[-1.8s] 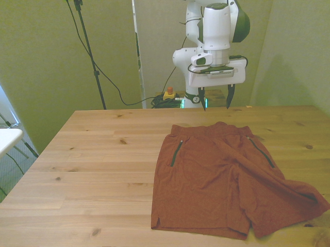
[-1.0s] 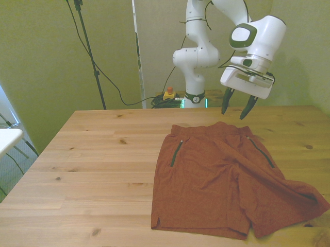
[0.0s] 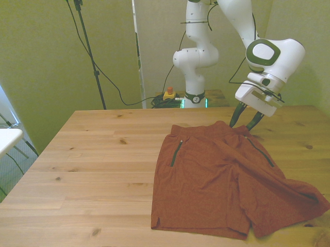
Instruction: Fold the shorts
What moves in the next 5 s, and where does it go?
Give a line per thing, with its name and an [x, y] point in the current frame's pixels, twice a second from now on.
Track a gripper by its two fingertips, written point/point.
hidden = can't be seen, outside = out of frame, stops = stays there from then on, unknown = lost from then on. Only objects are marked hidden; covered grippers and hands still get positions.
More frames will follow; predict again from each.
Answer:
rust-red shorts: [225, 184] [225, 184] [225, 184] [226, 183] [226, 182] [227, 180] [227, 174] [210, 173] [208, 173] stops
gripper: [234, 125]/[247, 130] [232, 126]/[244, 131] [234, 128]/[242, 132] [236, 130]/[239, 131] [238, 126]/[238, 126] [244, 118]/[244, 118] [221, 101]/[221, 101] [169, 119]/[169, 119] [160, 129]/[163, 129] [161, 120]/[174, 120] [209, 116]/[228, 117]

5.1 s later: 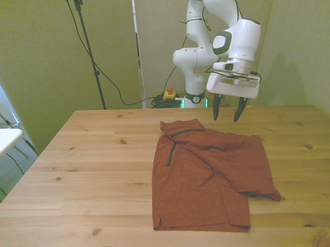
rust-red shorts: [208, 173] [208, 173] [208, 173] [208, 173] [208, 173] [205, 176] [202, 179] [198, 182] [196, 183] [193, 183] [191, 184]
gripper: [216, 118]/[234, 120] [234, 128]/[247, 132] [242, 134]/[255, 136] [238, 138]/[252, 142] [241, 143]/[251, 145] [243, 145]/[248, 146] [241, 147]/[241, 147] [203, 143]/[203, 143] [170, 155]/[170, 155] [149, 162]/[149, 162] [150, 162]/[162, 166]

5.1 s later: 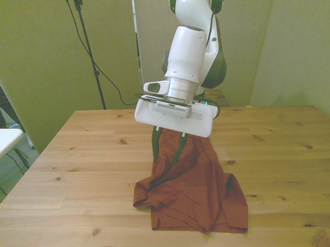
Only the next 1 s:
gripper: [161, 160]/[173, 162] [201, 118]/[222, 118] [222, 105]/[241, 102]

